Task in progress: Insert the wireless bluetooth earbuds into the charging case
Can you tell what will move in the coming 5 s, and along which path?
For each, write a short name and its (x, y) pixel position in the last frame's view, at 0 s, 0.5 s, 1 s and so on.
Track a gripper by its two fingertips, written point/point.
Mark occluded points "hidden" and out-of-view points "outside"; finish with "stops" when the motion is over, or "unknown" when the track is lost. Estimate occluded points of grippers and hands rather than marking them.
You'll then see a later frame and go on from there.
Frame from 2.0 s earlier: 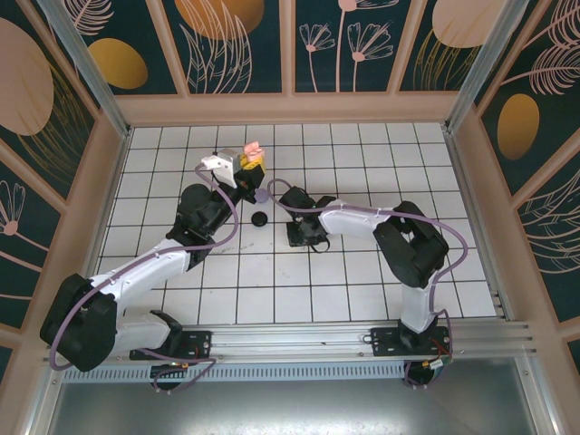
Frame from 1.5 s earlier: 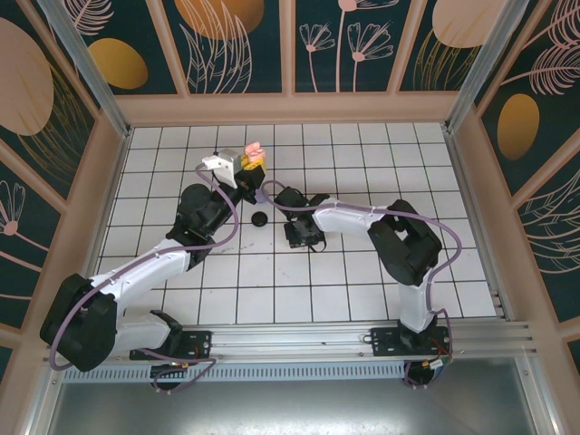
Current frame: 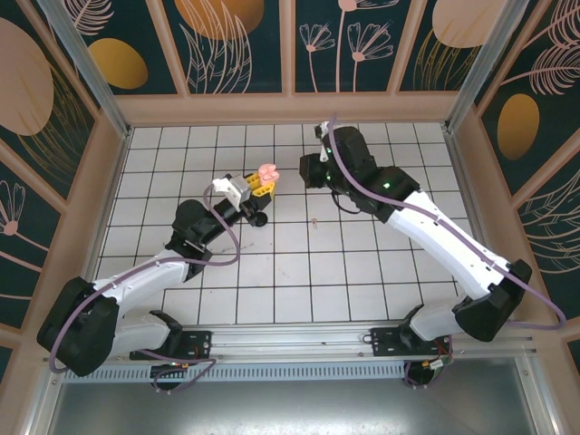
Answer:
pink charging case: (267, 174) (272, 180) (275, 182) (275, 181) (276, 180) (276, 179) (277, 180) (278, 181) (278, 177) (277, 175) (273, 175)
robot's left gripper: (269, 177)/(273, 182) (278, 186)/(282, 192) (279, 184)/(283, 191) (280, 182)/(283, 189) (281, 183)/(284, 189) (281, 182)/(285, 188) (281, 182)/(285, 189) (283, 185)/(286, 191) (282, 180)/(285, 186) (281, 179)/(284, 185) (274, 179)/(278, 185)
robot's right gripper: (305, 163)/(309, 163) (281, 160)/(285, 158) (278, 169)/(282, 167) (276, 169)/(281, 167) (277, 173)/(281, 171) (279, 173)/(284, 171) (277, 172)/(281, 171) (277, 180)/(281, 178) (270, 178)/(288, 169) (316, 147)/(336, 148) (314, 211)/(330, 212)

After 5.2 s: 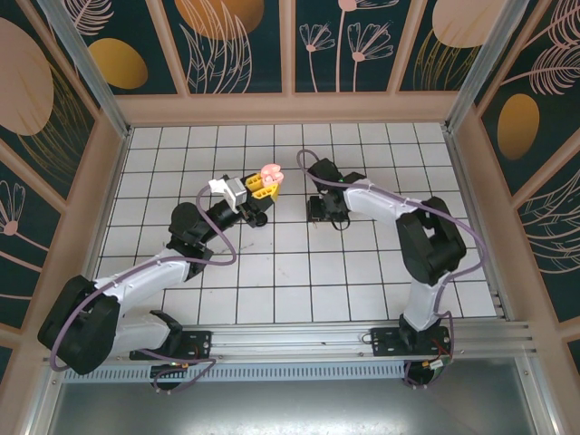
robot's right gripper: (314, 216)/(330, 216) (311, 217)/(323, 216) (309, 221)/(319, 220) (309, 221)/(318, 220) (309, 220)/(316, 219) (314, 220)/(318, 219) (316, 186)/(320, 186) (311, 145)/(315, 146) (291, 146)/(294, 146) (282, 155)/(285, 155) (277, 155)/(280, 155)

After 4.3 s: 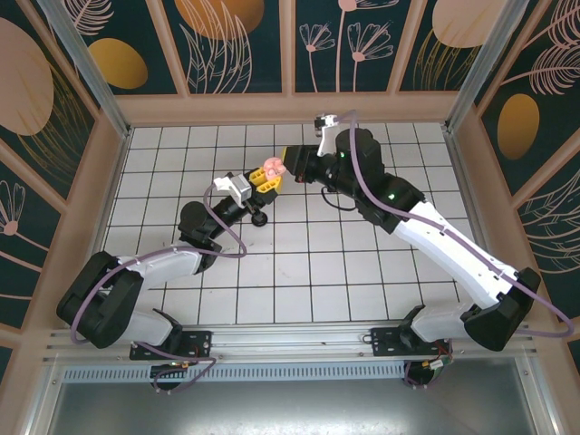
pink charging case: (274, 168) (274, 168) (274, 168) (275, 169) (277, 169) (282, 176) (287, 187) (280, 204) (265, 225) hidden hidden
robot's left gripper: (276, 171)/(280, 177) (276, 171)/(280, 176) (276, 171)/(280, 176) (278, 172)/(282, 177) (278, 170)/(282, 175) (284, 180)/(288, 185) (288, 188)/(291, 193) (283, 184)/(287, 188) (264, 229)/(268, 229) (263, 243)/(267, 242) (252, 240)/(264, 238)
robot's right gripper: (284, 152)/(288, 151) (279, 154)/(283, 154) (276, 159)/(279, 159) (276, 164)/(281, 164) (277, 153)/(292, 153) (284, 128)/(287, 128) (283, 169)/(283, 169) (332, 179)/(334, 179) (331, 189)/(338, 192) (330, 187)/(338, 190) (329, 185)/(343, 190)

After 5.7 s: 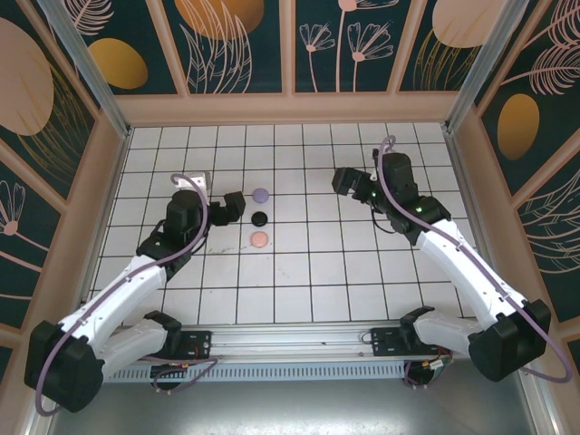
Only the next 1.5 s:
robot's left gripper: (207, 197)/(238, 194) (167, 195)/(204, 192) (139, 201)/(174, 193) (157, 209)/(189, 205)
robot's right gripper: (340, 176)/(370, 184) (394, 191)/(425, 206) (410, 197)/(440, 211) (400, 193)/(431, 202)

